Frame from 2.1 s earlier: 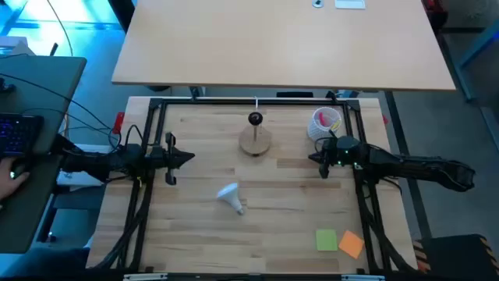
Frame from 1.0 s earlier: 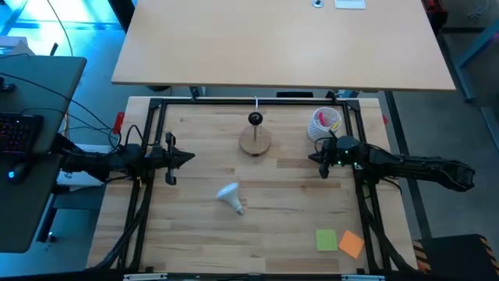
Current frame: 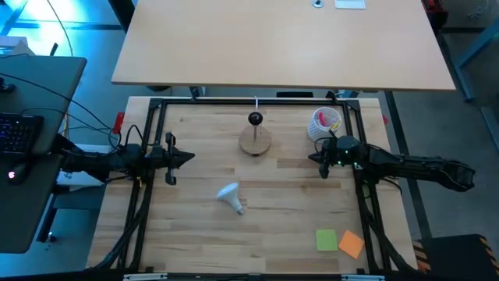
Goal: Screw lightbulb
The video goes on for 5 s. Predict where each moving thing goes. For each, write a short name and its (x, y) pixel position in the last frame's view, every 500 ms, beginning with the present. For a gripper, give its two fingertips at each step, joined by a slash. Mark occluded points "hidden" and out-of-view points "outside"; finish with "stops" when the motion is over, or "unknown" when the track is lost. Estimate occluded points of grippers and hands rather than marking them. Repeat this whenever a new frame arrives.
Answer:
white light bulb: (230, 197) (230, 197) (230, 197) (230, 197) (230, 197) (230, 196) (229, 196) (226, 197) (222, 197) (237, 190) (253, 182)
robot's left gripper: (195, 156)/(195, 156) (195, 156)/(195, 156) (195, 158)/(195, 158) (187, 168)/(187, 168) (187, 167)/(187, 168) (188, 168)/(188, 168) (195, 188)/(195, 188) (201, 192)/(201, 192) (206, 191)/(206, 191) (205, 195)/(205, 195) (214, 195)/(214, 195)
robot's right gripper: (309, 157)/(309, 157) (309, 157)/(309, 157) (307, 155)/(307, 155) (313, 150)/(313, 150) (276, 179)/(276, 179) (250, 204)/(251, 195) (237, 211)/(243, 203) (229, 205)/(234, 198) (227, 205)/(231, 198) (240, 194)/(244, 188) (262, 198)/(264, 193)

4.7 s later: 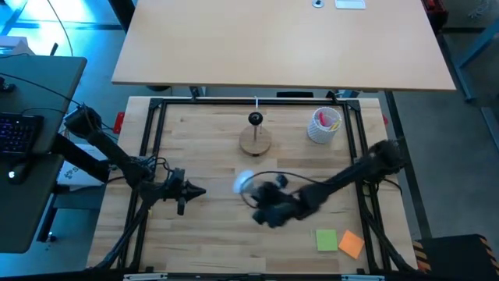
white light bulb: (248, 187) (256, 180) (263, 177) (269, 181) (272, 183) (272, 183) (271, 183) (269, 183) (267, 183) (267, 186) (266, 189)
robot's left gripper: (206, 192)/(206, 192) (232, 203)/(232, 204) (269, 192)/(267, 203) (271, 180)/(272, 194) (271, 182)/(273, 196) (275, 183)/(277, 195) (274, 185)/(276, 191) (269, 185)/(271, 191) (265, 184)/(267, 189) (266, 190)/(268, 195) (267, 192)/(268, 198)
robot's right gripper: (254, 194)/(258, 188) (258, 191)/(258, 185) (257, 185)/(257, 178) (262, 189)/(263, 181) (265, 190)/(267, 182) (263, 190)/(265, 182) (262, 189)/(265, 181) (261, 192)/(264, 182) (260, 193)/(264, 179) (259, 198)/(260, 183) (256, 196)/(256, 187)

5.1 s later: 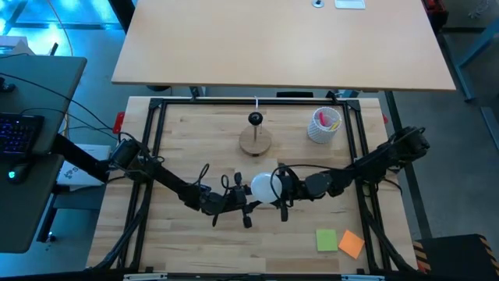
white light bulb: (266, 189) (273, 146) (275, 121) (277, 110) (279, 115) (281, 117) (279, 122) (271, 138) (261, 148) (252, 149) (248, 145)
lamp with round wooden base: (255, 136) (255, 136) (255, 136) (255, 136) (255, 136) (255, 136) (255, 135) (256, 152) (249, 171) (246, 178) (246, 178)
robot's left gripper: (266, 193)/(268, 198) (249, 181)/(253, 190) (248, 159)/(251, 168) (245, 130)/(251, 138) (252, 120)/(261, 130) (251, 116)/(262, 126) (255, 115)/(262, 122) (267, 136)/(269, 142) (253, 170)/(250, 176) (246, 165)/(244, 176) (242, 164)/(243, 173)
robot's right gripper: (257, 195)/(257, 186) (260, 152)/(261, 144) (263, 119)/(263, 112) (267, 123)/(264, 115) (273, 128)/(271, 120) (274, 130)/(271, 122) (273, 134)/(270, 127) (266, 146)/(262, 138) (256, 166)/(249, 160) (246, 161)/(239, 155) (246, 156)/(239, 151)

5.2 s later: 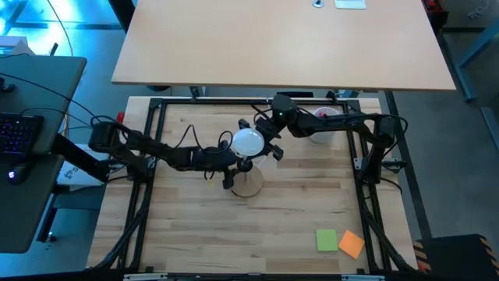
white light bulb: (248, 144) (245, 148) (242, 151) (237, 150) (235, 146) (245, 137) (255, 135) (255, 136) (259, 134) (253, 139) (250, 143)
lamp with round wooden base: (246, 178) (246, 178) (246, 177) (244, 176) (242, 169) (246, 165) (248, 165) stops
robot's left gripper: (243, 161)/(245, 170) (245, 159)/(246, 165) (235, 155)/(236, 160) (222, 153)/(224, 158) (223, 152)/(226, 157) (229, 150)/(232, 156) (231, 144)/(234, 154) (237, 147)/(239, 157) (237, 148)/(240, 159) (237, 150)/(240, 161) (237, 155)/(239, 165)
robot's right gripper: (246, 158)/(240, 153) (245, 166)/(239, 160) (241, 166)/(236, 161) (235, 163)/(231, 157) (232, 155)/(232, 147) (239, 147)/(240, 140) (245, 144)/(246, 137) (243, 144)/(243, 137) (251, 144)/(248, 137) (245, 153)/(241, 146) (244, 156)/(241, 150)

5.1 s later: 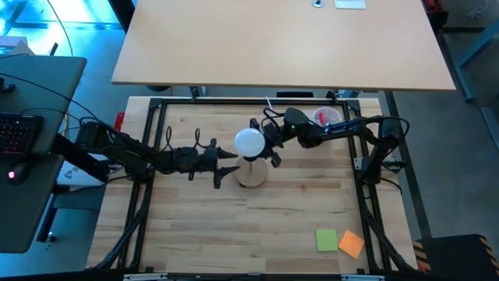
white light bulb: (249, 144) (249, 142) (249, 142) (250, 141) (250, 140) (251, 139) (252, 137) (252, 134) (258, 127) (264, 127) (255, 133)
robot's left gripper: (238, 158)/(239, 168) (238, 155)/(241, 165) (221, 139)/(225, 151) (242, 124)/(244, 138) (252, 134)/(252, 148) (252, 138)/(252, 152) (252, 133)/(253, 146) (252, 127)/(254, 141) (236, 118)/(240, 131) (239, 128)/(243, 140) (241, 130)/(244, 142)
robot's right gripper: (245, 156)/(241, 150) (244, 154)/(241, 148) (243, 153)/(240, 147) (243, 154)/(240, 148) (244, 154)/(241, 148) (249, 157)/(243, 147) (251, 152)/(244, 142) (248, 146)/(244, 139) (259, 129)/(256, 123) (258, 143)/(256, 137) (247, 145)/(246, 139)

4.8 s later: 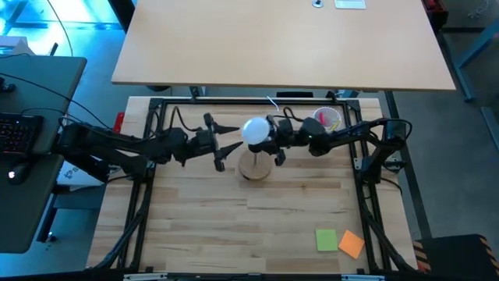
white light bulb: (257, 133) (253, 133) (252, 133) (258, 141) (282, 179) (298, 187) (297, 188) (296, 187) (291, 179) (278, 152) (261, 138)
robot's left gripper: (240, 129)/(243, 142) (238, 129)/(242, 141) (237, 118)/(242, 130) (230, 129)/(234, 141) (231, 137)/(236, 149) (232, 144)/(237, 155) (231, 148)/(236, 160) (231, 149)/(235, 160) (231, 149)/(235, 161) (230, 147)/(235, 159) (227, 139)/(233, 150)
robot's right gripper: (250, 143)/(249, 138) (247, 143)/(246, 137) (245, 144)/(244, 139) (251, 145)/(250, 139) (283, 189)/(283, 184) (298, 195)/(299, 190) (299, 198)/(300, 190) (301, 196)/(302, 186) (294, 193)/(295, 186) (274, 166)/(275, 160) (252, 141)/(250, 134)

